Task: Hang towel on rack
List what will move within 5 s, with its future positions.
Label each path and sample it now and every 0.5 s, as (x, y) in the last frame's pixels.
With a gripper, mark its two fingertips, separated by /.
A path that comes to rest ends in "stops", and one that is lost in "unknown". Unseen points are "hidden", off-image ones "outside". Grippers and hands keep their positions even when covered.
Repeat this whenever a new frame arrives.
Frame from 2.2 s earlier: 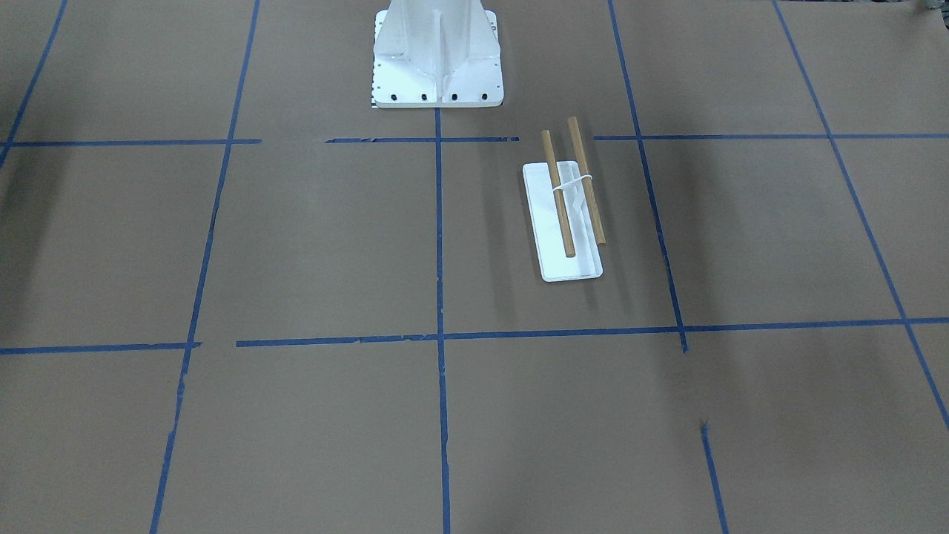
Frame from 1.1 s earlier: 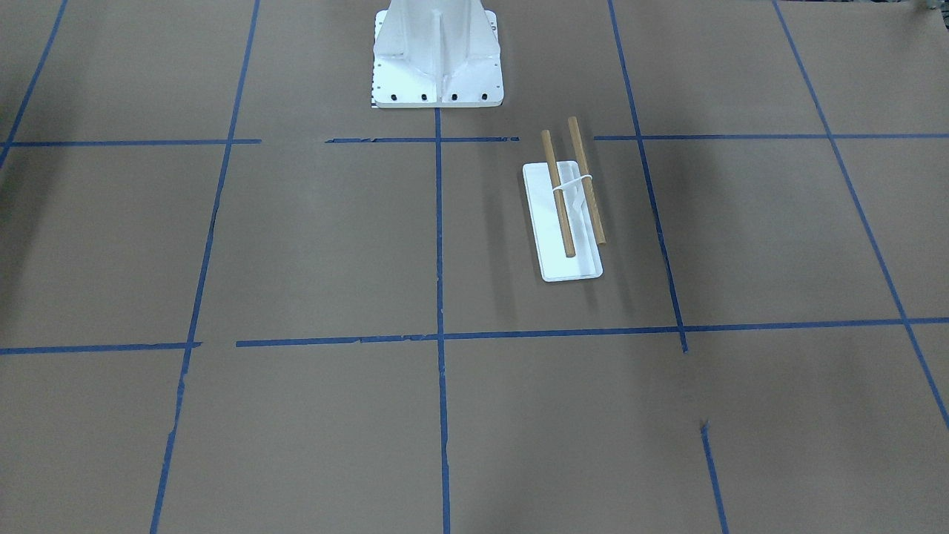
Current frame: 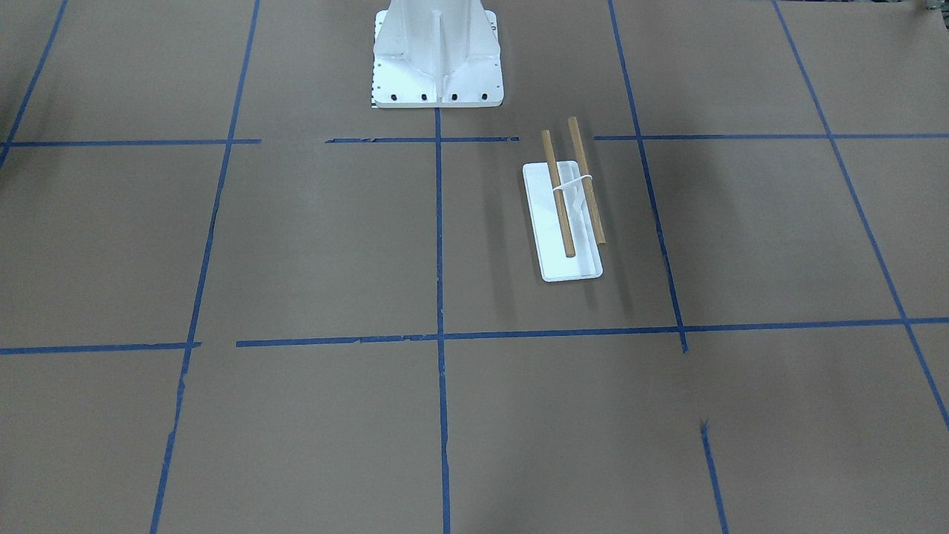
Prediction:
purple towel: hidden hidden hidden hidden hidden hidden (178, 352) (251, 310) (352, 253) (404, 217) (417, 198)
robot's left gripper: outside outside outside outside outside outside outside/(887, 267) (801, 289)/(751, 276) (615, 238)/(578, 233) (521, 200)/(486, 204) (491, 193)/(456, 201)
robot's right gripper: outside outside outside outside outside outside (102, 347)/(94, 351) (284, 249)/(276, 254) (371, 194)/(364, 199) (416, 165)/(410, 171) (422, 147)/(415, 153)

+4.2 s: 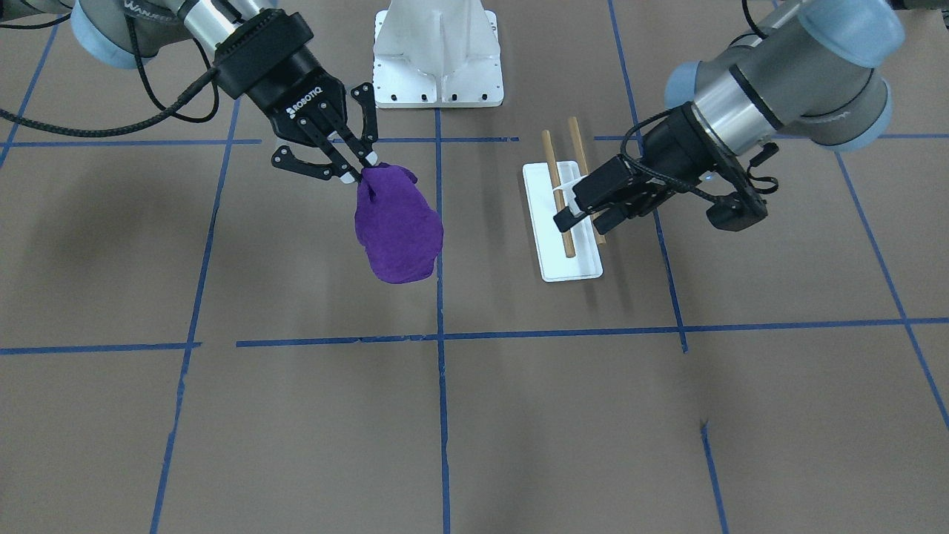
purple towel: (397, 227) (410, 208) (422, 189) (433, 181) (437, 204) (441, 227) (451, 231) (464, 219) (476, 206) (472, 184) (489, 154)
robot's left gripper: (565, 217)/(528, 216) (501, 195)/(466, 202) (486, 191)/(450, 199) (473, 191)/(444, 197) (458, 196)/(456, 196) (458, 195)/(457, 196) (458, 195)/(458, 195) (455, 182)/(454, 182) (455, 158)/(455, 158) (461, 133)/(460, 132) (470, 102)/(468, 102)
robot's right gripper: (398, 180)/(391, 185) (420, 156)/(413, 162) (422, 143)/(415, 149) (420, 135)/(413, 141) (420, 136)/(413, 142) (437, 115)/(404, 145) (386, 80)/(331, 132) (214, 105)/(155, 148) (62, 152)/outside outside outside

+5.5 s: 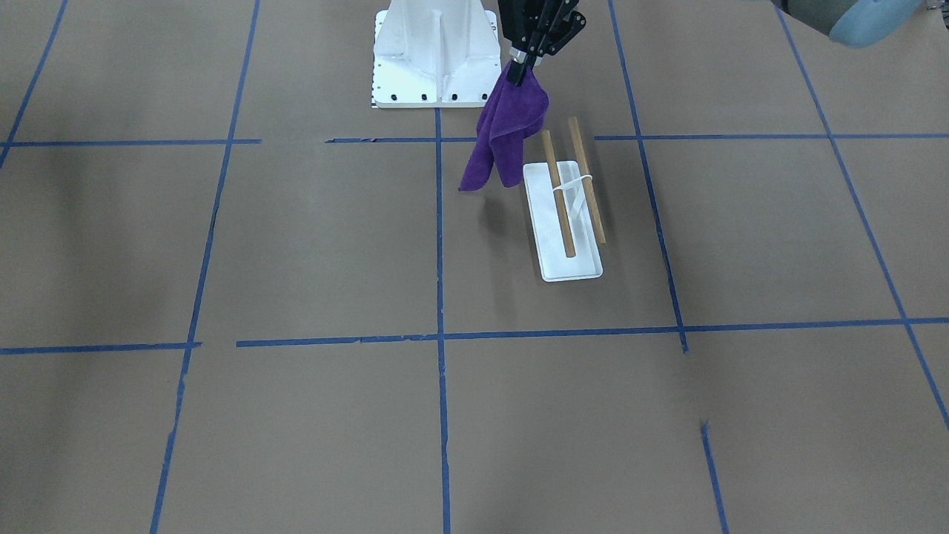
purple towel: (506, 128) (568, 162) (577, 170) (581, 176) (580, 182) (558, 188) stops
robot's left gripper: (522, 89)/(521, 88) (605, 125)/(603, 126) (655, 145)/(654, 146) (681, 160)/(680, 160) (686, 176)/(680, 178) (724, 168)/(676, 183) (824, 203)/(759, 209) outside/(899, 219) outside outside outside

